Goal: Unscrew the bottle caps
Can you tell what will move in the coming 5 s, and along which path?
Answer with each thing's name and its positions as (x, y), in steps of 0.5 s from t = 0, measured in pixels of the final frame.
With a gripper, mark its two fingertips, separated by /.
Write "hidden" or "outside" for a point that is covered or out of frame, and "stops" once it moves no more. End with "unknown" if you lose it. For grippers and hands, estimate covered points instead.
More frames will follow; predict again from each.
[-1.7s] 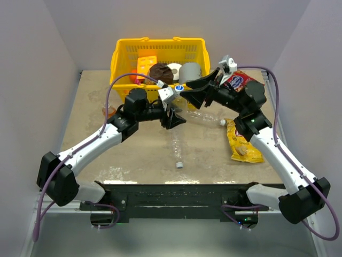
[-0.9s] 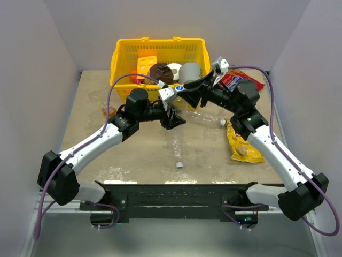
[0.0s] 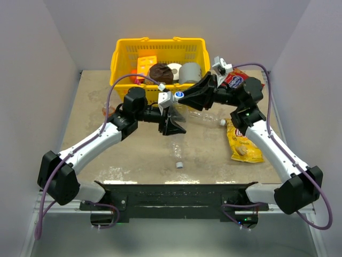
clear plastic bottle: (178, 115) (180, 121) (181, 127) (181, 124) (181, 123) (181, 122) (181, 122) (153, 94) (142, 87) (134, 85) (134, 85)
blue and white bottle cap: (179, 95) (180, 100) (181, 105) (183, 104) (184, 102) (184, 101) (185, 95) (195, 92) hidden hidden hidden
robot's left gripper: (186, 122)/(186, 132) (189, 128)/(186, 139) (190, 133)/(186, 143) (190, 129)/(189, 140) (190, 125)/(189, 136) (189, 125)/(189, 135) (189, 124)/(189, 135) (162, 97)/(169, 105) (137, 85)/(147, 90) (133, 84)/(144, 88) (134, 84)/(145, 89)
robot's right gripper: (178, 100)/(179, 95) (180, 106)/(179, 101) (182, 109)/(179, 104) (182, 109)/(180, 96) (182, 108)/(181, 95) (181, 103)/(181, 97) (182, 97)/(183, 92) (195, 88)/(198, 83) (150, 133)/(154, 129) (149, 140)/(153, 137) (157, 129)/(162, 127)

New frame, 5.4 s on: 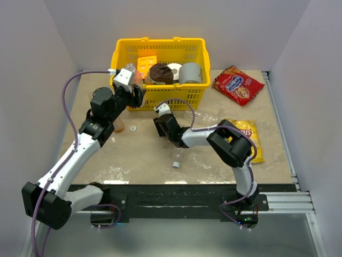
clear plastic bottle: (135, 85) (140, 87) (167, 102) (181, 122) (181, 124) (181, 125) (182, 123) (174, 117) (156, 119) (152, 118) (152, 118)
robot's left gripper: (134, 84)/(145, 89) (137, 85)/(148, 90) (167, 103)/(174, 112) (184, 124)/(186, 134) (188, 129)/(188, 139) (189, 130)/(188, 140) (185, 119)/(187, 137) (125, 80)/(143, 88) (113, 79)/(133, 82) stops
robot's right gripper: (160, 127)/(168, 123) (159, 122)/(169, 118) (185, 99)/(200, 93) (183, 98)/(195, 88) (179, 111)/(187, 100) (177, 112)/(182, 104) (181, 108)/(184, 103) (175, 103)/(180, 99) (146, 113)/(151, 108) (142, 110)/(146, 106) (142, 109)/(147, 105)

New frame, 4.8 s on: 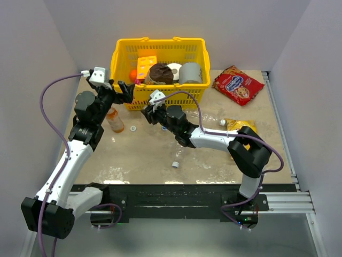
clear plastic bottle: (180, 146) (180, 146) (180, 146) (180, 146) (181, 147) (182, 147) (187, 150) (188, 159) (188, 162) (187, 163) (188, 154)
blue and white bottle cap: (175, 164) (175, 164) (175, 164) (176, 165) (178, 166) (180, 166) (190, 169) (207, 176) (211, 177) (211, 178) (212, 163)
robot's left gripper: (113, 80)/(133, 83) (114, 80)/(134, 83) (114, 80)/(134, 83) (117, 82)/(136, 85) (119, 82)/(138, 86) (122, 82)/(141, 87) (140, 85)/(155, 97) (169, 118)/(171, 138) (172, 145)/(168, 163) (176, 157)/(173, 170) (178, 155)/(176, 165)
robot's right gripper: (142, 109)/(146, 106) (140, 111)/(151, 101) (140, 105)/(156, 94) (178, 102)/(197, 99) (174, 136)/(190, 135) (174, 145)/(188, 144) (177, 149)/(188, 145) (182, 164)/(184, 156) (183, 174)/(182, 166) (181, 171)/(180, 162) (181, 163)/(183, 151)

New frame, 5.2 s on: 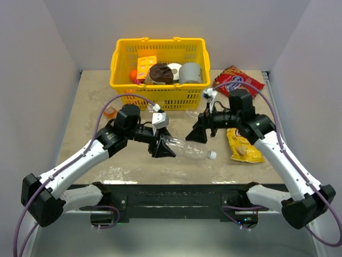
clear plastic bottle: (188, 149) (172, 97) (170, 98) (169, 97) (172, 97) (181, 100) (185, 100) (181, 105) (175, 110) (176, 110) (173, 109)
blue and white bottle cap: (212, 155) (197, 85) (193, 83) (193, 82) (195, 80) (201, 81) (200, 82) (192, 88) (183, 94) (184, 95) (181, 92)
robot's left gripper: (176, 143)/(176, 154) (161, 98)/(169, 109) (159, 100)/(167, 110) (159, 100)/(168, 109) (162, 102)/(172, 115) (166, 100)/(177, 117) (178, 97)/(189, 113) (179, 98)/(189, 111) (178, 104)/(186, 113) (177, 108)/(185, 116) (173, 105)/(182, 113)
robot's right gripper: (186, 138)/(193, 128) (199, 80)/(209, 80) (193, 80)/(198, 84) (188, 81)/(191, 83) (190, 80)/(191, 81) (201, 79)/(204, 79) (197, 84)/(201, 83) (184, 89)/(188, 87) (180, 92)/(187, 89) (184, 84)/(195, 82) (178, 86)/(187, 84)

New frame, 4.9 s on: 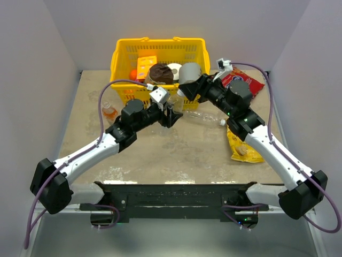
clear plastic bottle: (173, 109) (171, 108) (170, 108) (172, 111) (173, 112) (174, 112) (174, 112) (173, 111) (174, 113) (174, 113) (177, 122)
blue and white bottle cap: (181, 92) (178, 92) (178, 92) (181, 95) (180, 96) (178, 96) (177, 94) (176, 93) (178, 95) hidden (181, 104)
robot's left gripper: (174, 105)/(182, 113) (172, 104)/(181, 112) (171, 104)/(180, 112) (178, 110)/(183, 121) (186, 127)/(186, 139) (185, 120)/(188, 132) (176, 107)/(184, 116) (175, 107)/(183, 115) (178, 109)/(185, 118) (178, 109)/(186, 118) (187, 119)/(190, 131)
robot's right gripper: (180, 85)/(189, 84) (178, 88)/(182, 87) (176, 89)/(179, 88) (179, 99)/(180, 95) (183, 117)/(181, 112) (181, 113)/(182, 100) (182, 91)/(194, 83) (174, 95)/(184, 88) (172, 96)/(179, 91) (173, 95)/(176, 92) (177, 108)/(178, 103)

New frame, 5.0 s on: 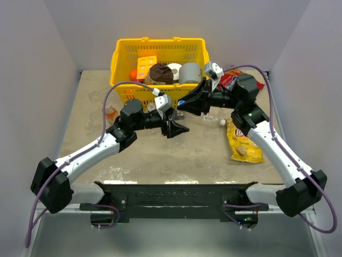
clear plastic bottle: (177, 121) (182, 133) (175, 118) (173, 114) (173, 114) (173, 114) (173, 116) (176, 127) (182, 139) (180, 132) (178, 123)
blue and white bottle cap: (181, 104) (184, 116) (177, 102) (175, 98) (176, 98) (176, 98) (175, 100) (177, 112) (178, 123) (178, 116) (178, 107)
robot's left gripper: (186, 118)/(189, 129) (191, 129)/(191, 141) (183, 113)/(189, 124) (178, 108)/(186, 118) (179, 109)/(186, 119) (178, 110)/(186, 119) (178, 110)/(185, 120) (185, 123)/(187, 136) (191, 136)/(188, 149) (185, 115)/(190, 127) (183, 113)/(189, 124)
robot's right gripper: (177, 107)/(177, 102) (181, 120)/(180, 114) (185, 105)/(191, 91) (178, 99)/(188, 89) (172, 101)/(181, 92) (172, 100)/(176, 96) (171, 102)/(173, 97) (174, 117)/(174, 111) (176, 127)/(174, 122) (181, 110)/(190, 94) (177, 105)/(187, 91)

